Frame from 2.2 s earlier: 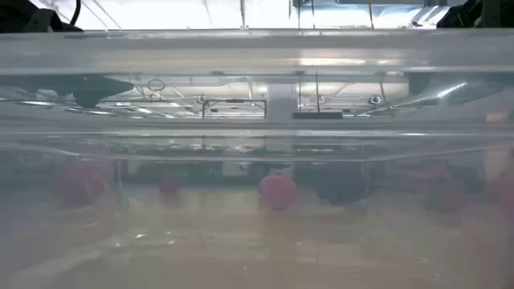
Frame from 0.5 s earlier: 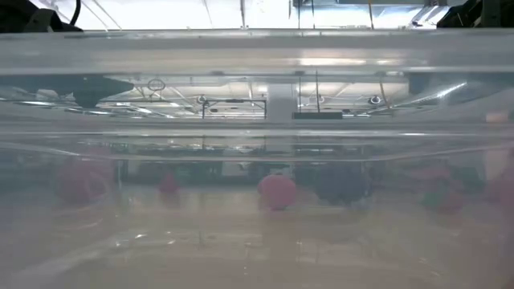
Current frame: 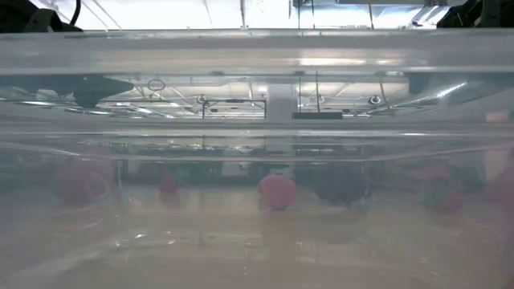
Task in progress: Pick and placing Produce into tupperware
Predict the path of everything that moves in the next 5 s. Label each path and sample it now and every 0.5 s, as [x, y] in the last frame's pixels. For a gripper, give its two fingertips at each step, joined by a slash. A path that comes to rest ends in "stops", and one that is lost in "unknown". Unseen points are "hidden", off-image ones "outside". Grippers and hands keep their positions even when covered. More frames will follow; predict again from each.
left gripper: [133, 87]/[133, 84] [133, 87]/[133, 84] [135, 81]/[135, 78] [123, 53]/[123, 50] [108, 19]/[107, 16] [107, 32]/[109, 30] [110, 56]/[115, 54] [112, 61]/[117, 59] [115, 62]/[120, 61] stops
right gripper: [406, 75]/[407, 73] [402, 68]/[405, 66] [398, 33]/[400, 30] [403, 18]/[405, 16] [409, 8]/[413, 8] [390, 27]/[395, 27] [365, 53]/[370, 53] [332, 54]/[337, 55] [332, 63]/[337, 63] [312, 93]/[316, 94] [302, 97]/[306, 98]

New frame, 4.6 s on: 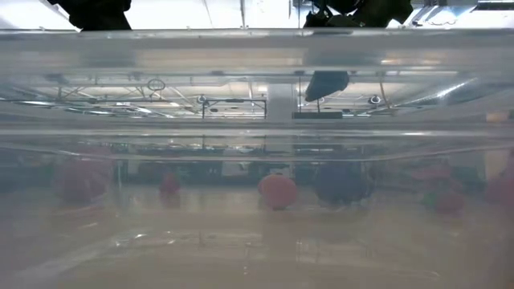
left gripper: [117, 63]/[122, 62] [117, 63]/[122, 62] [126, 72]/[131, 71] [137, 84]/[142, 82] [149, 95]/[153, 93] [154, 121]/[159, 117] [153, 138]/[158, 128] [153, 141]/[159, 129] [158, 143]/[163, 130] [167, 145]/[171, 133] [170, 147]/[174, 135]

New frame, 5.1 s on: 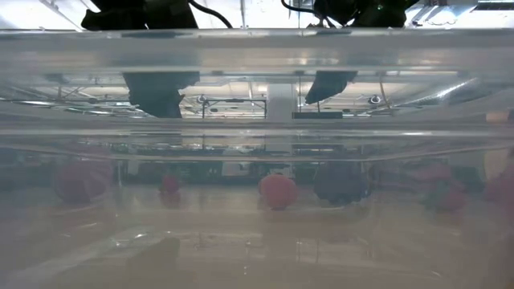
red strawberry with green leaves: [169, 184] [169, 184] [169, 184] [169, 184] [169, 184] [171, 184] [169, 174] [179, 134] [200, 78] [220, 22] [226, 5]
left gripper: [170, 147]/[174, 135] [165, 152]/[169, 140] [165, 182]/[169, 171] [166, 197]/[170, 186] [168, 196]/[171, 187] [169, 193]/[173, 187] [167, 182]/[171, 176] [166, 142]/[178, 136] [169, 87]/[191, 79] [172, 32]/[205, 23] [180, 18]/[209, 8]
right gripper: [306, 102]/[310, 104] [309, 104]/[313, 105] [309, 104]/[313, 105] [309, 104]/[313, 105] [309, 104]/[313, 105] [309, 104]/[313, 105] [309, 104]/[313, 106] [310, 105]/[314, 107] [312, 106]/[316, 108] [314, 107]/[319, 109] [316, 108]/[322, 110]

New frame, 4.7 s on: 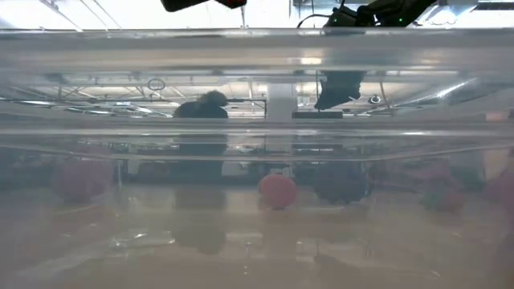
red strawberry with green leaves: [228, 0] [224, 9] [221, 17] [210, 70] [214, 103] [189, 145] [191, 146] [186, 166] [165, 196] [147, 197] [147, 197]
left gripper: [173, 10]/[210, 0] [184, 24]/[207, 13] [194, 38]/[204, 26] [192, 75]/[194, 68] [200, 115]/[198, 106] [171, 158]/[172, 148] [172, 159]/[173, 148] [177, 148]/[175, 156] [182, 129]/[178, 168] [182, 107]/[178, 144] [179, 54]/[177, 80]

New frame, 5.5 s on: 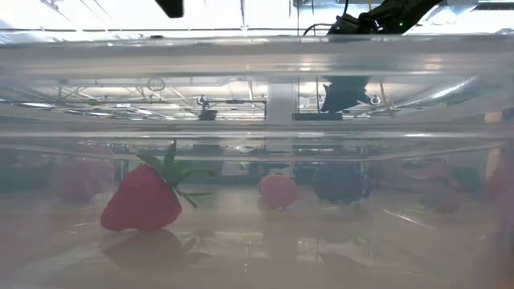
left gripper: [177, 0]/[176, 16] [154, 0]/[160, 24] [136, 0]/[155, 39] [86, 73]/[107, 79] [69, 123]/[88, 116] [79, 138]/[96, 129] [89, 147]/[105, 136] [84, 152]/[102, 140] [85, 153]/[102, 142] [77, 171]/[98, 161] [71, 184]/[94, 173]

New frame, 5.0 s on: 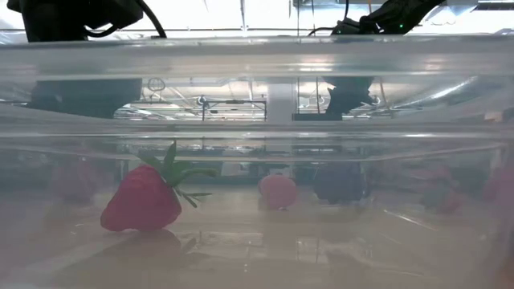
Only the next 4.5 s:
purple striped onion: [83, 179] [79, 179] [81, 176] [86, 170] [101, 144] [157, 43] [258, 7] [259, 4] [235, 60] [183, 52]
left gripper: [71, 184]/[94, 173] [82, 197]/[93, 184] [87, 196]/[94, 183] [92, 190]/[98, 177] [110, 163]/[107, 152] [183, 56]/[137, 53] [280, 9]/[238, 9] [275, 0]/[244, 10] [261, 59]/[239, 94] [235, 67]/[206, 111]

